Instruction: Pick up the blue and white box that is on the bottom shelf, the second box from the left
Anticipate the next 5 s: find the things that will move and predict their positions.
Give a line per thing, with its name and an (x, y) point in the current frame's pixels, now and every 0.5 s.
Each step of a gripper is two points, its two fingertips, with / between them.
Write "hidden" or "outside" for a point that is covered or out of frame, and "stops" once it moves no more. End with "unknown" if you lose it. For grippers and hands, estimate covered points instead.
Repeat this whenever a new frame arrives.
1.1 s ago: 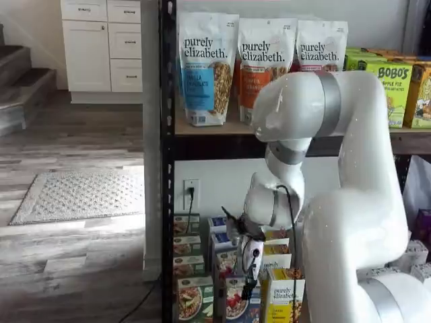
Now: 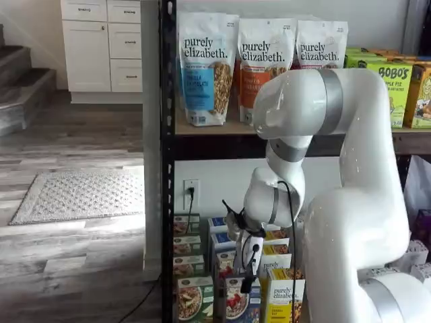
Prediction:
robot gripper: (245, 293)/(247, 285) (245, 292)/(247, 284) (245, 291)/(247, 283) (244, 292)/(246, 284) (243, 295)/(245, 286) (244, 298)/(245, 289) (244, 300)/(246, 292) (245, 303)/(246, 294) (245, 304)/(246, 296) stops

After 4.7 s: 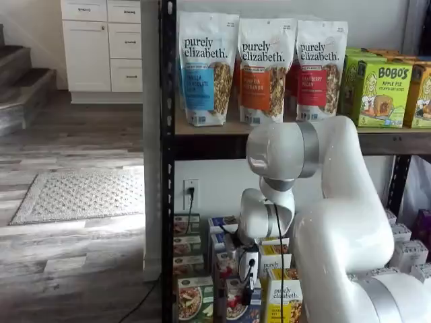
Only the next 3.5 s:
blue and white cereal box: (242, 303) (243, 304) (244, 305) (245, 308) (246, 311) (247, 313) (248, 306) (249, 292)
robot gripper: (246, 305)/(246, 298) (246, 305)/(246, 298) (246, 305)/(247, 298) (248, 308)/(248, 301) (249, 311)/(249, 304) (250, 313)/(250, 306) (251, 306)/(251, 298) (252, 288)/(252, 281)

